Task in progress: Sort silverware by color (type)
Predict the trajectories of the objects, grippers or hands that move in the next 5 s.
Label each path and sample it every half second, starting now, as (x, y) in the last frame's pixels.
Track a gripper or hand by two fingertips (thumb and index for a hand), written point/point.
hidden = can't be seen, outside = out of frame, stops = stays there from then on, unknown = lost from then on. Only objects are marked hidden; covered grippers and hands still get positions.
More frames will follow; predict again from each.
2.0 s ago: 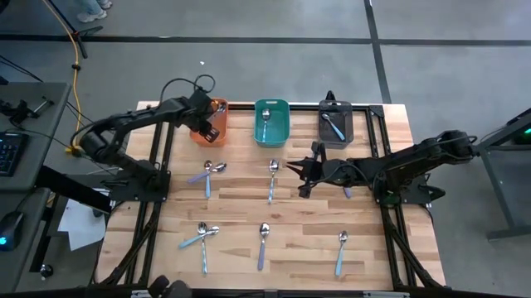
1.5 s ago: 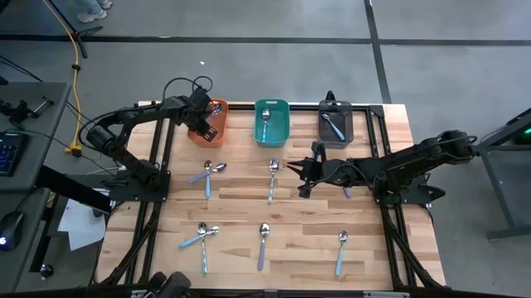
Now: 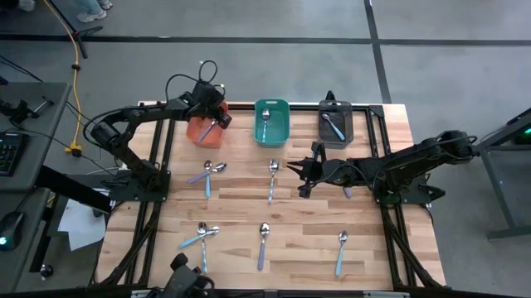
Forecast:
robot's left gripper: (225, 110)/(225, 110) (218, 100)/(218, 100) (220, 99)/(220, 99) (230, 129)/(230, 129) (232, 169)/(232, 169) (223, 193)/(223, 193) (205, 209)/(205, 211) (194, 230)/(194, 237) (190, 235)/(191, 243) (183, 238)/(183, 239) (204, 228)/(204, 229)
robot's right gripper: (287, 165)/(288, 164) (287, 165)/(288, 164) (285, 166)/(285, 165) (270, 172)/(270, 172) (269, 188)/(269, 188) (267, 203)/(267, 203) (267, 209)/(267, 209) (267, 210)/(267, 210) (267, 211)/(267, 211) (268, 211)/(268, 211) (269, 205)/(269, 205)

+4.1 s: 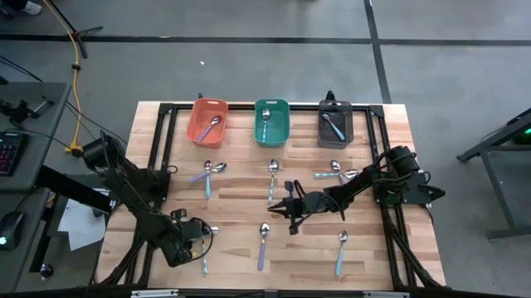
blue-handled spoon: (200, 237) (204, 232) (210, 224) (228, 200) (239, 185) (243, 183) hidden hidden hidden hidden (334, 125)
robot's left gripper: (190, 236)/(190, 243) (184, 238)/(184, 240) (211, 222)/(211, 223) (240, 193)/(239, 194) (245, 184)/(244, 185) (246, 184)/(246, 185) (247, 177)/(246, 184) stops
robot's right gripper: (267, 210)/(267, 210) (268, 211)/(268, 211) (269, 204)/(269, 204) (253, 192)/(253, 190) (241, 186)/(242, 178) (239, 180)/(239, 179) (240, 173)/(240, 172) (257, 150)/(257, 150) (299, 126)/(299, 126) (316, 118)/(316, 118) (326, 120)/(326, 120)

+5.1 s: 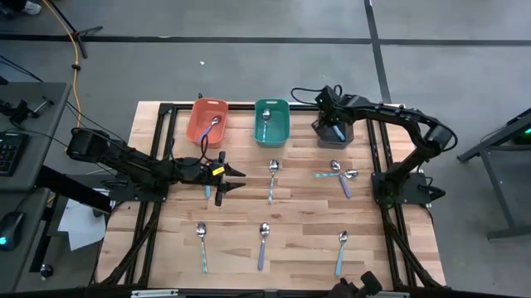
robot's left gripper: (246, 176)/(246, 184) (246, 176)/(246, 184) (246, 176)/(246, 184) (246, 176)/(246, 184) (246, 177)/(246, 184) (243, 180)/(243, 188) (228, 174)/(229, 181) (213, 167)/(216, 177) (203, 166)/(206, 175) (200, 169)/(204, 177) (199, 171)/(202, 177)
robot's right gripper: (327, 119)/(327, 119) (329, 126)/(329, 126) (327, 126)/(329, 124) (325, 118)/(325, 118) (299, 124)/(299, 124) (288, 152)/(288, 152) (286, 163)/(286, 163) (284, 163)/(284, 163) (283, 155)/(283, 155) (283, 155)/(283, 155) (282, 160)/(282, 160)

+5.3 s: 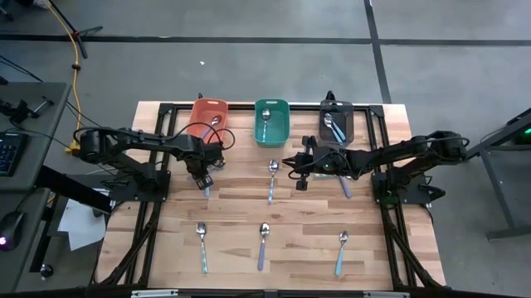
purple-handled spoon: (207, 171) (209, 150) (212, 131) (214, 126) stops
robot's left gripper: (199, 172)/(200, 175) (204, 165)/(204, 165) (207, 123)/(207, 123) (204, 124)/(205, 124) (205, 128)/(206, 129) (206, 113)/(209, 115) (225, 131)/(227, 134) (231, 161)/(232, 164) (230, 170)/(230, 174) (229, 174)/(230, 178) (229, 176)/(229, 180)
robot's right gripper: (282, 162)/(282, 162) (282, 163)/(282, 163) (282, 163)/(282, 163) (282, 163)/(282, 163) (282, 163)/(282, 163) (288, 166)/(288, 166) (315, 171)/(316, 165) (321, 177)/(322, 170) (321, 178)/(321, 175) (323, 172)/(323, 172) (320, 170)/(320, 170)

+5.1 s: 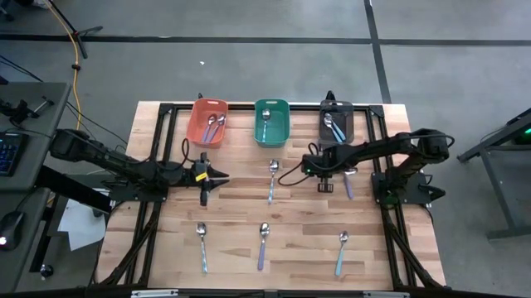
spoon with patterned teal handle: (336, 169) hidden hidden hidden hidden hidden (275, 126) stops
human hand: outside outside outside (289, 295)/(298, 286) (285, 293)/(296, 283) (280, 290)/(293, 280) (277, 289)/(291, 277) outside outside outside outside
robot's right gripper: (319, 170)/(320, 169) (296, 157)/(295, 157) (275, 141)/(275, 141) (264, 133)/(264, 133) (263, 132)/(263, 132) (268, 132)/(267, 131) (266, 132)/(264, 130) (270, 140)/(270, 140) (281, 157)/(281, 157) (287, 166)/(287, 166) (286, 167)/(286, 167)

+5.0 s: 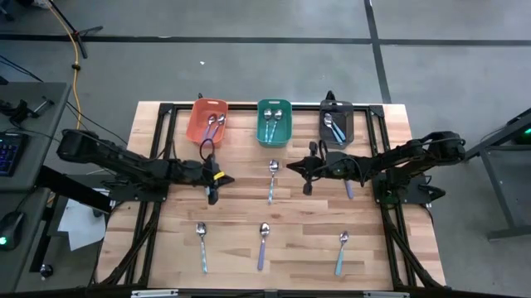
robot's left gripper: (234, 180)/(234, 180) (236, 184)/(236, 184) (237, 184)/(237, 184) (238, 183)/(238, 183) (238, 189)/(238, 189) (246, 196)/(246, 196) (258, 203)/(258, 203) (258, 205)/(258, 207) (256, 204)/(256, 206) stops
robot's right gripper: (286, 167)/(286, 167) (286, 169)/(286, 169) (283, 173)/(283, 173) (279, 175)/(279, 175) (279, 174)/(279, 174) (279, 178)/(279, 174) (279, 179)/(280, 175) (280, 179)/(280, 175) (285, 181)/(285, 177) (311, 181)/(313, 177) (328, 213)/(330, 210)

